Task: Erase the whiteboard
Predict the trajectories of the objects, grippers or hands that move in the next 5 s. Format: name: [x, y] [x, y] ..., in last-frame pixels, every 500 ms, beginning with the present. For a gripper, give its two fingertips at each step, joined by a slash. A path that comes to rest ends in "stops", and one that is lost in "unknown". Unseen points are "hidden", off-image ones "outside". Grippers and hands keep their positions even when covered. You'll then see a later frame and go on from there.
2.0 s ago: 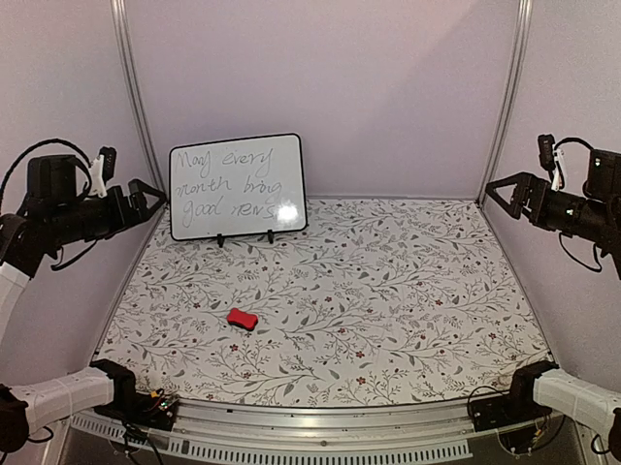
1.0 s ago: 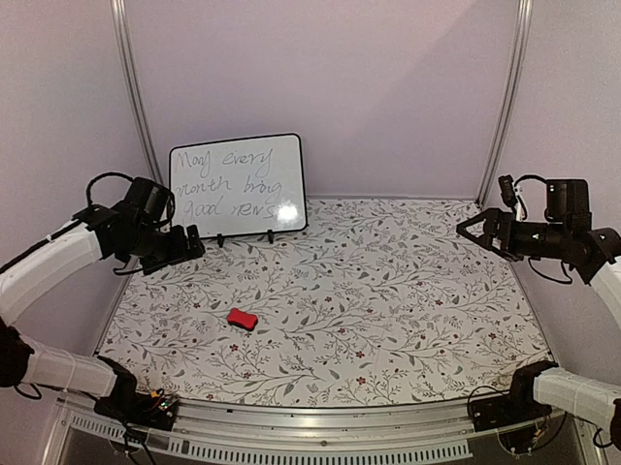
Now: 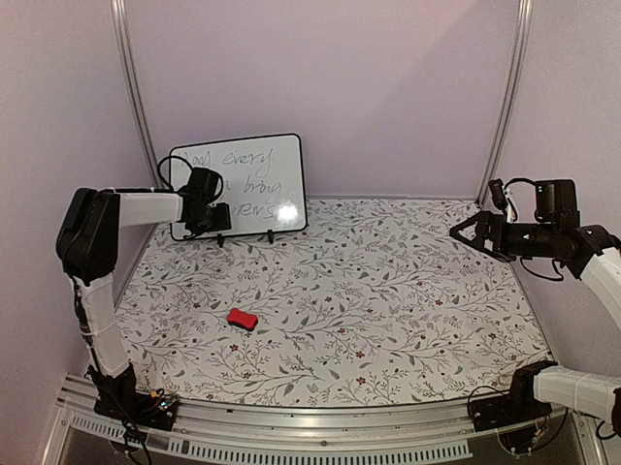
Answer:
whiteboard with handwriting: [238, 187] [238, 187] [238, 187] [238, 187] [238, 187] [238, 187] [237, 196] [238, 212] [243, 220] stops
robot's left gripper: [205, 224]/[225, 221] [209, 230]/[227, 228] [212, 232]/[225, 231] [212, 242]/[222, 241] [213, 241]/[222, 240] [219, 240]/[222, 240] [223, 253]/[226, 253] [233, 275]/[236, 274] [238, 291]/[253, 287] [220, 291]/[257, 279] [227, 314]/[250, 309]
robot's right gripper: [451, 232]/[471, 243] [450, 235]/[470, 245] [449, 237]/[469, 247] [449, 239]/[469, 248] [449, 239]/[469, 249] [448, 240]/[467, 249] [447, 242]/[466, 251] [449, 247]/[468, 256] [450, 252]/[468, 261] [448, 258]/[466, 267] [446, 260]/[464, 268]

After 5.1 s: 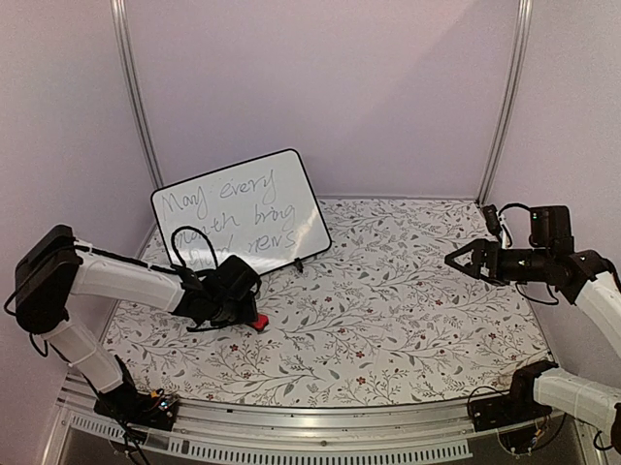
whiteboard with handwriting: [243, 220] [243, 220] [243, 220] [243, 220] [243, 220] [243, 220] [243, 220] [243, 220] [243, 220] [239, 221] [233, 230]
red eraser: [254, 320] [302, 324] [310, 325] stops
robot's left gripper: [236, 312]/[255, 309] [281, 312]/[298, 311] [277, 286]/[315, 278] [189, 275]/[222, 255] [169, 293]/[203, 270] [168, 298]/[201, 275] [162, 300]/[195, 276] [159, 293]/[192, 269] [157, 292]/[189, 267] [156, 291]/[188, 266] [153, 289]/[185, 264]
robot's right gripper: [446, 260]/[464, 268] [444, 262]/[463, 269] [406, 288]/[430, 284] [339, 313]/[369, 295] [306, 324]/[336, 301] [264, 289]/[296, 269] [245, 289]/[271, 273] [239, 296]/[257, 284] [238, 291]/[252, 282] [242, 285]/[246, 282] [251, 289]/[254, 287]

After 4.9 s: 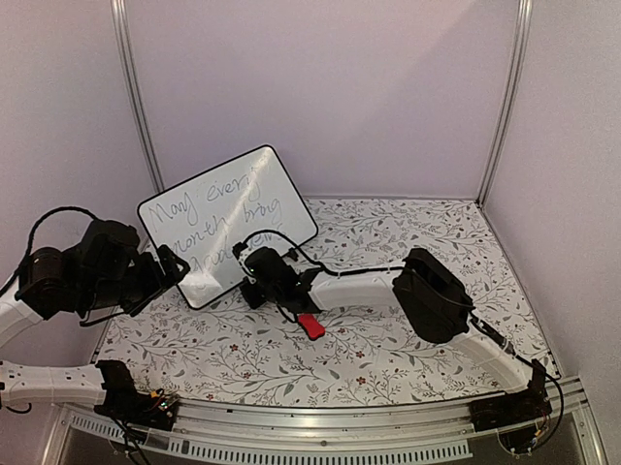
whiteboard with handwriting: [230, 223] [243, 249] [250, 264] stops
robot's left gripper: [155, 291]/[187, 266] [140, 267]/[173, 240] [133, 240]/[171, 218] [146, 208]/[180, 189] [166, 218]/[192, 203] [180, 218]/[200, 206] [187, 226]/[202, 215] [175, 223]/[195, 208] [148, 216]/[172, 194] [128, 251]/[150, 226] [147, 284]/[150, 280]
robot's right gripper: [245, 285]/[248, 283] [269, 313]/[272, 310] [280, 339]/[293, 327] [283, 318]/[318, 292] [296, 326]/[332, 302] [302, 331]/[337, 310] [299, 339]/[332, 317] [284, 334]/[315, 310] [309, 306]/[345, 290] [334, 276]/[373, 267] [348, 267]/[385, 262]

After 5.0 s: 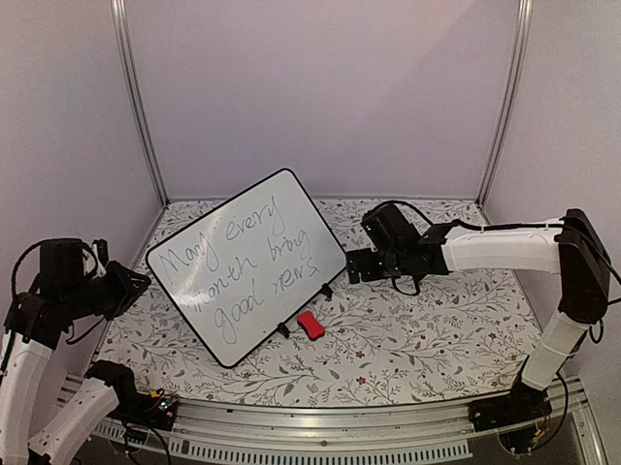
whiteboard with handwriting: [250, 264] [250, 264] [253, 264] [255, 262] [254, 264] [253, 264] [253, 262] [257, 258] [262, 255] stops
robot's left gripper: [147, 284]/[150, 280] [157, 293]/[157, 293] [180, 301]/[180, 301] [191, 304]/[191, 304] [186, 316]/[186, 315] [185, 322]/[185, 322] [189, 323]/[189, 323] [197, 323]/[198, 323] [209, 324]/[210, 324] [214, 323]/[214, 323] [206, 326]/[206, 326]
robot's right gripper: [347, 267]/[385, 262] [355, 259]/[392, 254] [361, 244]/[398, 242] [364, 262]/[400, 258] [359, 257]/[394, 253] [357, 251]/[392, 248] [354, 248]/[390, 246] [354, 258]/[389, 255] [352, 260]/[387, 256] [347, 271]/[374, 263] [341, 288]/[359, 278]

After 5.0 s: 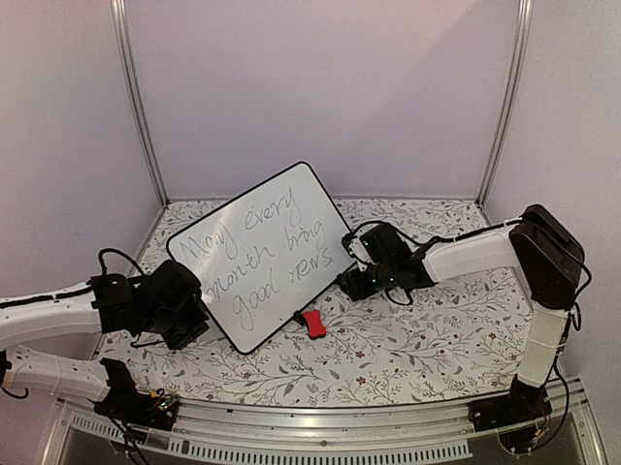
whiteboard with handwriting: [266, 255] [266, 255] [266, 255] [266, 255] [265, 252] [265, 252] [265, 252] [267, 252] [272, 249] [278, 246] [283, 246]
robot's left gripper: [206, 326]/[206, 326] [204, 326]/[204, 325] [205, 324]/[205, 324] [205, 324]/[205, 324] [204, 324]/[204, 324] [193, 320]/[194, 320] [198, 319]/[198, 319] [211, 318]/[211, 318] [218, 321]/[218, 321] [230, 318]/[230, 318] [231, 313]/[231, 313]
robot's right gripper: [341, 288]/[359, 278] [338, 288]/[351, 281] [336, 288]/[346, 282] stops

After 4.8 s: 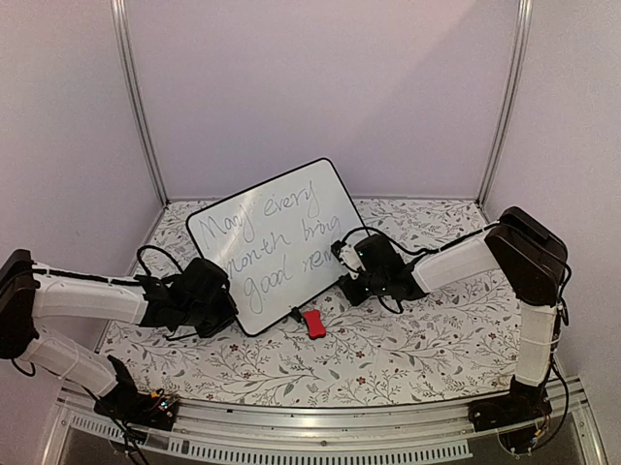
robot's left gripper: [234, 315]/[235, 315] [214, 306]/[215, 305] [179, 309]/[184, 303] [168, 313]/[184, 293] [161, 316]/[185, 287] stops
robot's right gripper: [340, 287]/[343, 285] [340, 287]/[343, 285] [345, 296]/[353, 287] [337, 302]/[363, 280] [312, 321]/[342, 297] [312, 335]/[342, 312] [320, 335]/[351, 313] [317, 329]/[340, 309] [313, 322]/[331, 306] [313, 322]/[328, 308] [316, 322]/[328, 312]

